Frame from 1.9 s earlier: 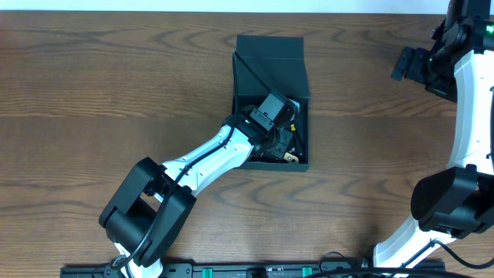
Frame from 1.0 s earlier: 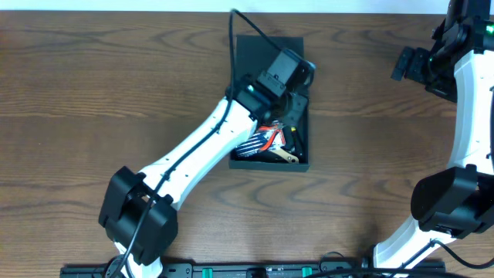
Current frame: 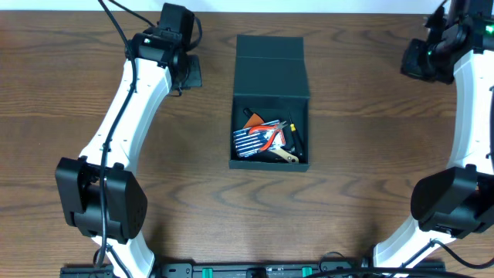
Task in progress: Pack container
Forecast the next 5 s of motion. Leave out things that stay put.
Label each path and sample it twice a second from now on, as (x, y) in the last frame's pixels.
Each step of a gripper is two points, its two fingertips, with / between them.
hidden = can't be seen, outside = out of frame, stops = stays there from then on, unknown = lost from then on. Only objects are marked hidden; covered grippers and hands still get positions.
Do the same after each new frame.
dark green box with hinged lid: (270, 103) (270, 103) (270, 103) (270, 103) (270, 103) (270, 103) (270, 103) (270, 103) (270, 102) (270, 92) (270, 85)
left gripper: (190, 74)/(196, 76) (206, 67)/(210, 69) (213, 75)/(215, 77) (220, 81)/(220, 83) (227, 83)/(227, 86) (232, 85)/(232, 89) (233, 83)/(233, 87) (235, 81)/(235, 86) (235, 79)/(235, 84) (234, 70)/(234, 77) (232, 55)/(232, 65)
right gripper: (404, 68)/(427, 77) (377, 69)/(383, 73) (351, 85)/(353, 89) (333, 95)/(333, 98) (327, 94)/(327, 98) (321, 94)/(321, 97) (314, 91)/(315, 95) (310, 88)/(310, 93) (310, 83)/(310, 91) (308, 69)/(308, 79) (310, 57)/(310, 68)

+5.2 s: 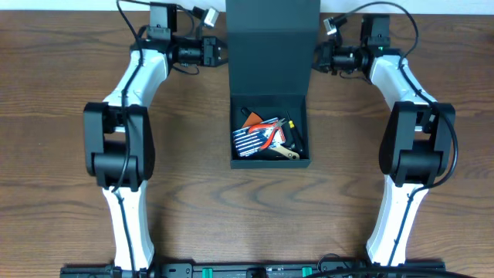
dark green box with hinged lid: (271, 83) (272, 103) (271, 131) stops
left gripper: (232, 48)/(232, 59) (239, 68)/(238, 76) (252, 95)/(250, 99) (256, 112)/(252, 115) (260, 117)/(255, 120) (265, 122)/(259, 124) (222, 80)/(228, 83) (202, 66)/(209, 66) stops
right gripper: (312, 53)/(311, 65) (313, 57)/(312, 66) (315, 72)/(318, 75) (324, 83)/(332, 85) (325, 86)/(335, 87) (325, 89)/(338, 90) (320, 89)/(350, 90) (348, 60)/(390, 57) (352, 59)/(394, 56) (352, 59)/(394, 55) (360, 55)/(404, 52)

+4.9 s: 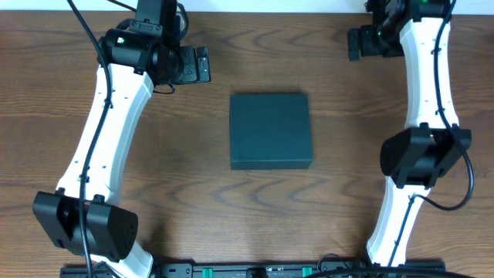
right gripper: (353, 58)/(394, 55) (387, 42)/(440, 42) (390, 81)/(450, 80) (393, 119)/(459, 117) (378, 132)/(434, 131) (363, 145)/(409, 144) (354, 148)/(400, 145) (347, 151)/(394, 144) (347, 151)/(394, 146) (346, 153)/(393, 147) (343, 156)/(388, 151)

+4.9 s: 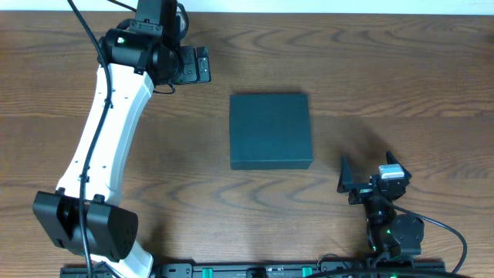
left gripper: (201, 66)/(208, 66) (201, 66)/(208, 66) outside outside (30, 120)/(99, 107) (54, 138)/(115, 125) (86, 161)/(138, 150) (94, 161)/(144, 152) (101, 160)/(149, 152) (107, 156)/(152, 150) (111, 154)/(155, 148)

